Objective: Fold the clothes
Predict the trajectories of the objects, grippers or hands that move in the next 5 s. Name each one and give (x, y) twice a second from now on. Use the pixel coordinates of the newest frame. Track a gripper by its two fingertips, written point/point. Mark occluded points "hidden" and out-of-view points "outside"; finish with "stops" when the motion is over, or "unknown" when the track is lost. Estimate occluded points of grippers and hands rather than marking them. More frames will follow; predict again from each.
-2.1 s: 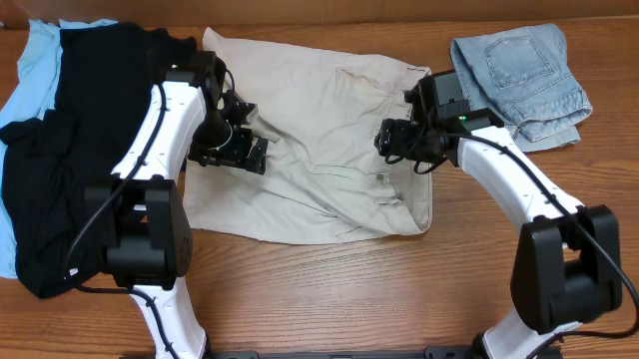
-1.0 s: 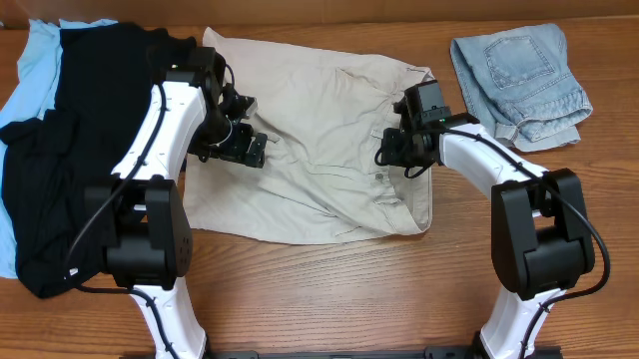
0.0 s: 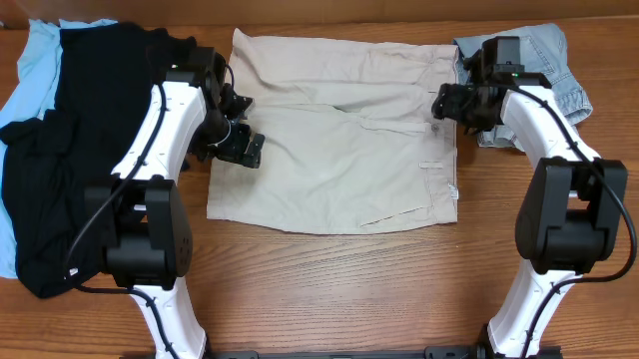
beige shorts: (336, 136) (336, 136) (336, 136) (336, 136) (336, 136) (336, 136) (337, 135) (338, 135) (335, 133) (334, 145) (337, 172)
robot's left gripper: (215, 156)/(257, 165) (183, 119)/(234, 121) (155, 155)/(215, 147) (198, 195)/(240, 170) (206, 220)/(235, 193) (214, 224)/(237, 201) (224, 209)/(227, 206) (224, 207)/(226, 205) (213, 218)/(213, 218) (176, 164)/(177, 164) (162, 162)/(162, 161)
robot's right gripper: (434, 109)/(465, 118) (467, 90)/(516, 111) (501, 169)/(554, 211) (444, 192)/(484, 229) (432, 207)/(468, 241) (432, 204)/(466, 238) (433, 209)/(460, 236) (423, 201)/(444, 223) (437, 234)/(438, 235) (443, 217)/(444, 218) (453, 256)/(454, 257)

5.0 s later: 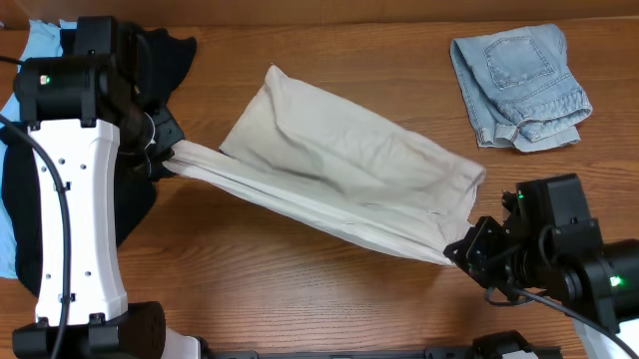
beige shorts: (337, 172) (340, 167) (343, 165) (346, 163) (347, 163) (347, 163) (347, 163) (344, 155) (337, 150) (352, 147) (352, 147)
robot's left gripper: (162, 162)/(162, 161) (209, 132)/(209, 132) (239, 102)/(240, 102) (211, 91)/(253, 74) (183, 61)/(236, 48) (219, 79)/(261, 80) (237, 105)/(265, 108) (237, 108)/(267, 110) (197, 128)/(226, 121) (226, 129)/(248, 124) (250, 115)/(251, 115)
robot's right gripper: (453, 256)/(454, 257) (446, 235)/(447, 236) (448, 190)/(449, 191) (464, 171)/(491, 199) (468, 151)/(506, 180) (447, 184)/(486, 214) (439, 198)/(473, 228) (438, 180)/(457, 199) (441, 172)/(448, 176) (492, 129)/(495, 131) (471, 125)/(498, 136)

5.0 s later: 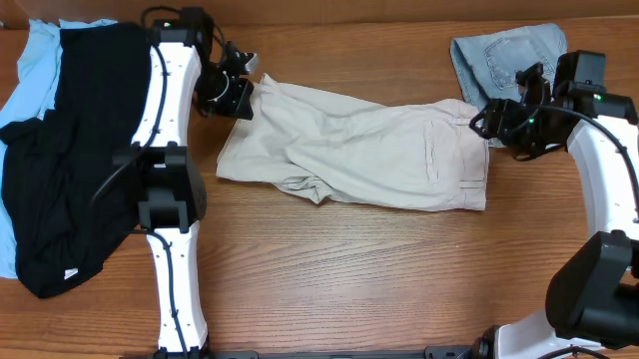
beige shorts: (352, 147) (352, 147) (352, 147) (353, 147) (360, 148) (360, 144) (336, 132) (311, 128) (303, 126) (291, 120) (286, 117)
robot's left gripper: (250, 115)/(251, 115) (255, 133)/(255, 133) (253, 133)/(253, 133) (253, 134)/(253, 134) (253, 135)/(253, 135) (265, 143)/(265, 143) (277, 139)/(278, 139) (278, 137)/(278, 137) (267, 136)/(267, 136) (224, 102)/(228, 100) (206, 102)/(218, 97)
robot's right gripper: (471, 125)/(498, 136) (463, 132)/(501, 146) (456, 153)/(489, 168) (462, 160)/(482, 169) (462, 167)/(463, 167) (479, 134)/(480, 135) (388, 99)/(389, 100) (316, 90)/(317, 90) (301, 93)/(303, 94) (279, 80)/(301, 88) (295, 102)/(334, 114)

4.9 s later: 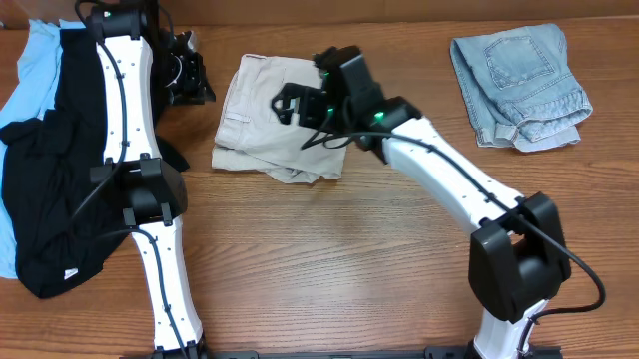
beige shorts: (286, 117) (286, 117) (286, 117) (287, 118) (307, 123) (318, 126) (317, 126) (316, 126) (326, 125) stops
robot's left gripper: (207, 101)/(216, 98) (213, 101)/(232, 96) (209, 103)/(229, 98) (206, 103)/(227, 99) (205, 103)/(229, 98) (202, 99)/(231, 93) (195, 98)/(236, 91) (193, 98)/(234, 91) (193, 98)/(234, 91) (192, 97)/(233, 90) (172, 96)/(213, 85)
robot's right gripper: (276, 104)/(316, 113) (326, 123)/(349, 132) (325, 158)/(343, 167) (333, 170)/(334, 170) (408, 118)/(417, 125) (403, 79)/(422, 93) (312, 144)/(338, 155) (327, 155)/(350, 170) (385, 123)/(406, 140) (383, 110)/(408, 119) (296, 145)/(331, 130)

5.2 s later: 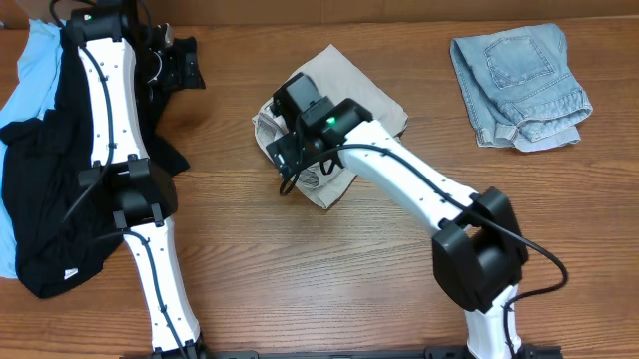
beige shorts: (330, 125) (332, 123) (333, 122) (336, 115) (343, 88) (373, 62) (494, 40) (573, 36) (555, 42) (522, 56) (512, 70)
robot's right gripper: (281, 160)/(318, 140) (281, 174)/(317, 149) (277, 182)/(310, 154) (306, 160)/(318, 150) (323, 134)/(325, 132) (375, 46)/(378, 45) (487, 3)/(490, 2) outside (570, 30)/(573, 29) (469, 48)/(520, 41) (499, 31)/(549, 39)

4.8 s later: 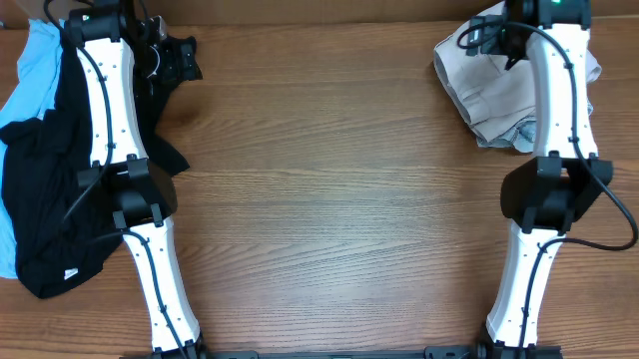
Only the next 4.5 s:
beige shorts: (512, 70) (512, 70) (510, 69) (508, 69) (509, 71) (510, 73) (517, 75) (523, 77) stops
folded blue denim shorts: (520, 88) (520, 88) (520, 88) (520, 88) (520, 88) (521, 89) (522, 97) (524, 105) stops
robot's right gripper: (476, 45)/(526, 49) (534, 24)/(582, 36) (534, 83)/(575, 100) (540, 78)/(583, 96) outside (509, 48)/(551, 54) (527, 55)/(569, 65) outside outside outside

